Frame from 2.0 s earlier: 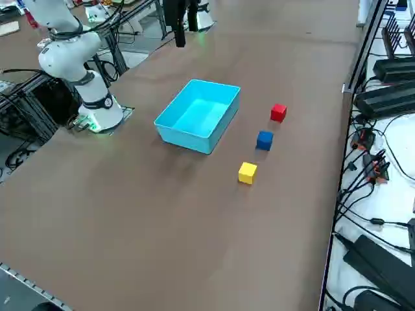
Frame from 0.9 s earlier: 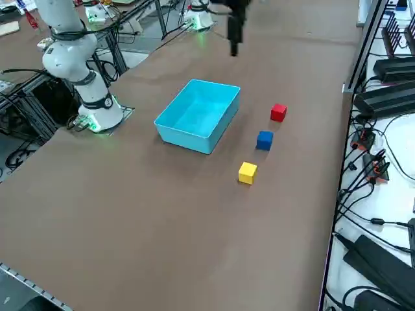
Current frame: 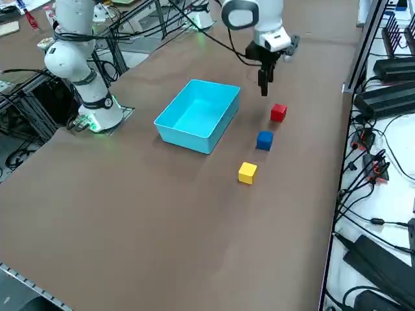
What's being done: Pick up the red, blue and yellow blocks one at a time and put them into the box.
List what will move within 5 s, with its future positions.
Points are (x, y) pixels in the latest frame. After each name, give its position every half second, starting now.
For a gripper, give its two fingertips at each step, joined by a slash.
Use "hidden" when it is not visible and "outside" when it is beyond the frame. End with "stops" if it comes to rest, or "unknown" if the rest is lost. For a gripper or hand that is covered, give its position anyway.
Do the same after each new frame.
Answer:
red block: (279, 113) (279, 113) (279, 113) (279, 113) (279, 113) (279, 113) (279, 113) (270, 104) (252, 84) (224, 81) (211, 88)
gripper: (264, 95)/(270, 82) (270, 103)/(277, 90) (277, 112)/(282, 100) (280, 113)/(284, 101) (281, 114)/(284, 102) (278, 117)/(282, 105) (277, 119)/(280, 109) (274, 113)/(280, 105) (253, 87)/(261, 79) (216, 84)/(224, 77) (206, 96)/(211, 88)

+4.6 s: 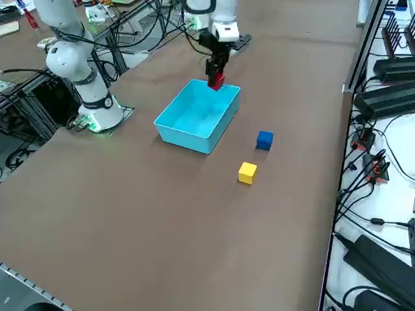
red block: (216, 81) (209, 90) (206, 96) (205, 100) (204, 104) stops
blue block: (265, 141) (265, 141) (265, 141) (265, 141) (265, 141) (265, 141) (265, 141) (265, 141) (265, 141) (257, 130) (240, 108)
gripper: (212, 86)/(220, 78) (204, 98)/(210, 90) (203, 100)/(209, 91) (206, 97)/(212, 86) (222, 96)/(228, 82) (248, 126)/(253, 111) (259, 141)/(263, 126) (261, 144)/(264, 129) (261, 148)/(264, 134) (262, 144)/(265, 133) (247, 115)/(251, 104)

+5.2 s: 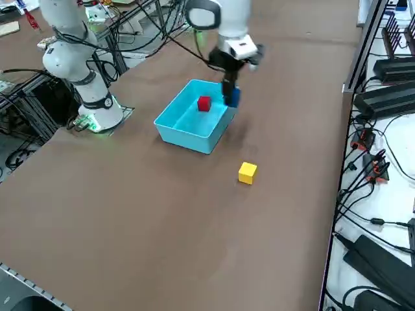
blue block: (231, 97) (214, 99) (197, 102) (195, 115) stops
yellow block: (247, 173) (247, 173) (247, 173) (247, 173) (247, 173) (247, 173) (247, 173) (247, 173) (247, 173) (248, 172) (239, 157)
gripper: (228, 104)/(233, 94) (200, 101)/(205, 92) (193, 109)/(198, 100) (196, 108)/(202, 96) (216, 104)/(221, 89) (239, 133)/(244, 117) (245, 160)/(251, 142) (245, 176)/(251, 158) (246, 180)/(252, 161) (246, 180)/(250, 167) (243, 165)/(247, 152)

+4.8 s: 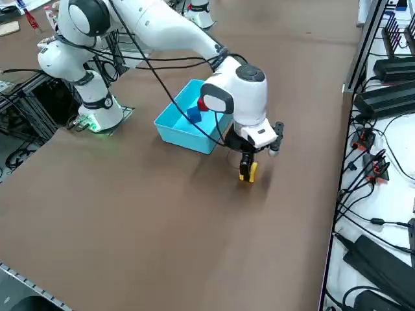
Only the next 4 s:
yellow block: (248, 172) (231, 143) (215, 115) (203, 105) (195, 114) (188, 123) (185, 126) stops
gripper: (246, 179)/(250, 165) (237, 142)/(242, 128) (217, 109)/(224, 98) (193, 109)/(199, 98) (184, 119)/(190, 109) (182, 122)/(190, 108) (195, 101)/(203, 87) (191, 65)/(202, 50) (183, 55)/(197, 39)

